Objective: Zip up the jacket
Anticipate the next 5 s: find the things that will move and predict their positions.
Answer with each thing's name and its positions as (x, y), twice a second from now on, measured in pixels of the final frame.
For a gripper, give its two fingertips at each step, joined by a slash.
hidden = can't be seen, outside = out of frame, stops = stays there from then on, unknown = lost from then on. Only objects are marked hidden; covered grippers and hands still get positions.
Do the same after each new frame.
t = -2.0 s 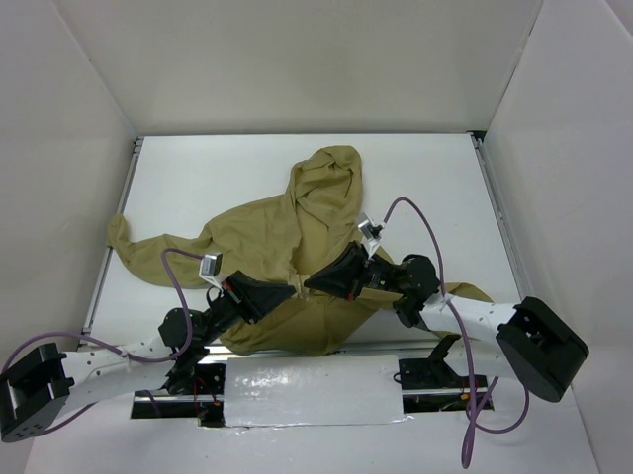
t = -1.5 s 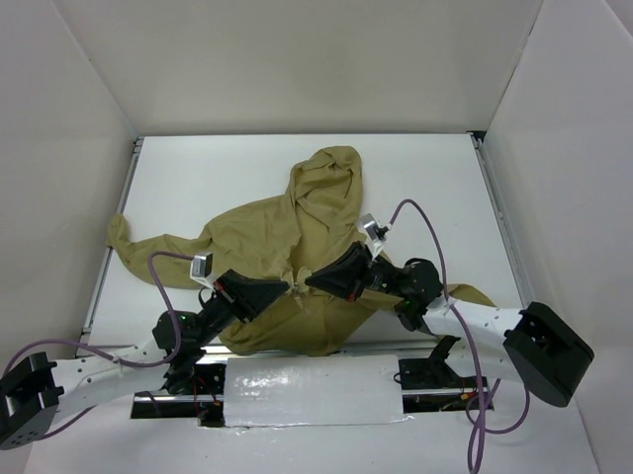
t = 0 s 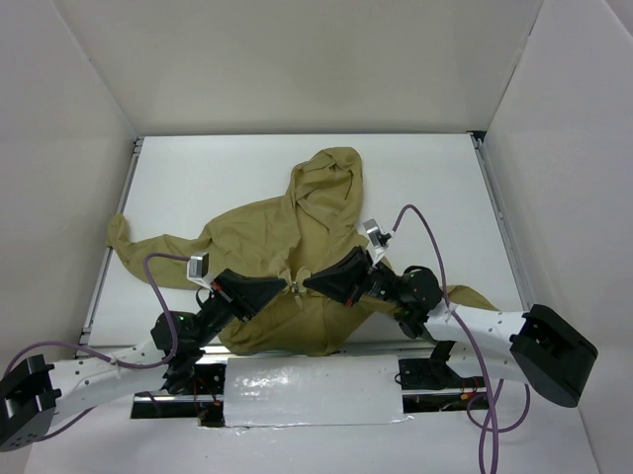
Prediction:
olive hooded jacket: (295, 255) (295, 255) (298, 255) (299, 257) (296, 255) (293, 239) (291, 228) stops
robot's left gripper: (285, 279)/(285, 279) (285, 278)/(285, 278) (267, 262)/(267, 262) (261, 265)/(261, 265) (262, 268)/(262, 268) (258, 254)/(258, 254) (268, 240)/(268, 240) (278, 251)/(278, 251) stops
robot's right gripper: (304, 279)/(304, 279) (303, 282)/(303, 282) (308, 275)/(308, 275) (306, 326)/(330, 324) (339, 281)/(360, 290) (338, 209)/(356, 216) (339, 255)/(349, 254) (349, 283)/(368, 282) (340, 291)/(340, 291) (306, 300)/(309, 305) (301, 284)/(312, 285)

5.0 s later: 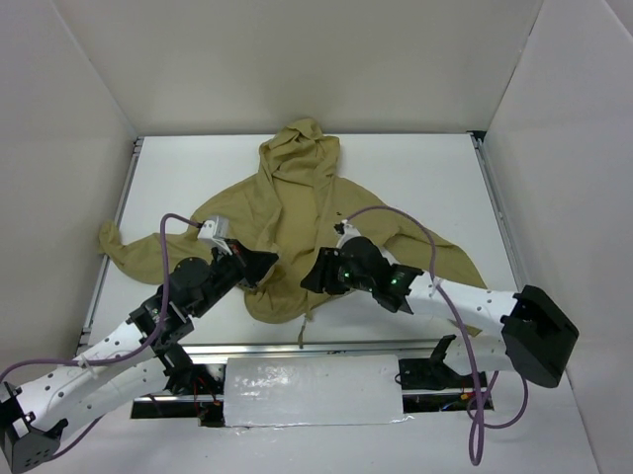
robot's left gripper: (275, 254)/(275, 254) (263, 257)/(263, 257) (261, 259)/(261, 259) (259, 261)/(259, 261) (258, 261)/(258, 261) (258, 261)/(258, 261) (258, 261)/(258, 261) (258, 261)/(258, 261) (249, 262)/(249, 262) (243, 262)/(243, 262) (253, 262)/(253, 262)
robot's right gripper: (302, 284)/(313, 284) (312, 314)/(322, 303) (304, 310)/(310, 298) (307, 313)/(312, 302) (305, 321)/(313, 310) (304, 328)/(314, 313) (305, 327)/(314, 314) (304, 325)/(311, 316) (291, 327)/(299, 316) (289, 314)/(289, 314) (303, 314)/(303, 314)

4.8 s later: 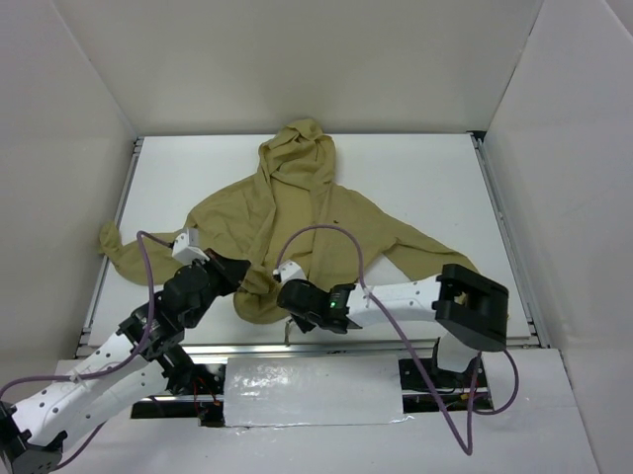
robot's left gripper: (247, 261)/(247, 261) (275, 264)/(275, 264) (293, 279)/(293, 279) (293, 280)/(293, 280) (292, 278)/(292, 278) (295, 280)/(295, 280) stops
robot's right gripper: (300, 316)/(300, 316) (306, 299)/(306, 299) (307, 292)/(307, 292) (307, 293)/(307, 293) (305, 296)/(305, 296) (304, 294)/(304, 294) (306, 293)/(306, 293) stops

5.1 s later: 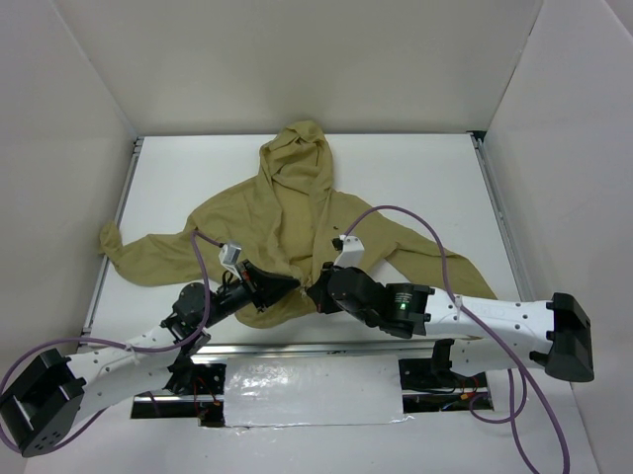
robot's left gripper: (298, 280)/(298, 280) (298, 279)/(298, 279) (299, 278)/(299, 278) (299, 277)/(299, 277) (300, 278)/(300, 278) (302, 282)/(302, 282) (306, 287)/(306, 287) (310, 290)/(310, 290) (311, 294)/(311, 294) (314, 304)/(314, 304) (313, 307)/(313, 307)
robot's right gripper: (310, 290)/(310, 290) (309, 291)/(309, 291) (310, 290)/(310, 290) (310, 288)/(310, 288) (312, 285)/(312, 285) (316, 279)/(316, 279) (318, 282)/(318, 282) (320, 287)/(320, 287) (320, 292)/(320, 292) (320, 297)/(320, 297) (320, 303)/(320, 303)

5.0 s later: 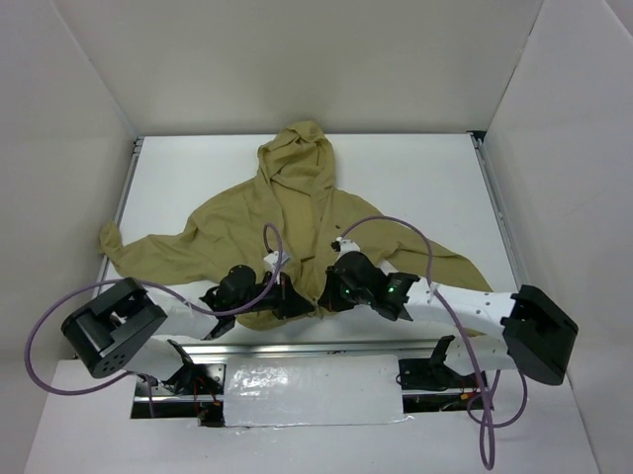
robot's right gripper: (320, 302)/(320, 302) (314, 305)/(322, 304) (312, 306)/(327, 303) (323, 323)/(339, 319) (319, 323)/(333, 318) (317, 326)/(328, 322) (323, 322)/(325, 321) (321, 325)/(321, 325) (314, 330)/(314, 330) (313, 328)/(316, 329) (320, 322)/(320, 322)

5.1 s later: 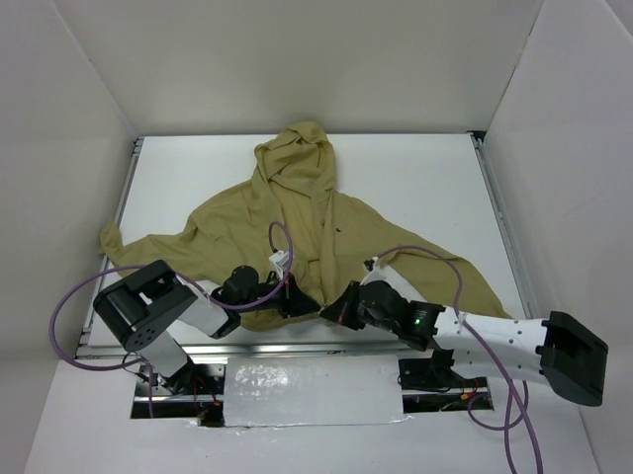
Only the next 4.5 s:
robot's left gripper: (320, 306)/(320, 306) (320, 307)/(320, 307) (321, 314)/(321, 314) (316, 318)/(316, 318) (316, 324)/(316, 324) (308, 313)/(308, 313) (303, 309)/(303, 309) (288, 308)/(308, 310) (222, 234)/(253, 220) (125, 251)/(161, 229)
robot's right gripper: (322, 312)/(322, 312) (326, 287)/(326, 287) (315, 273)/(315, 273) (314, 235)/(314, 235) (303, 148)/(303, 148) (311, 92)/(311, 92) (321, 92)/(321, 92) (324, 77)/(338, 83) (364, 128)/(393, 133) (445, 245)/(478, 246)

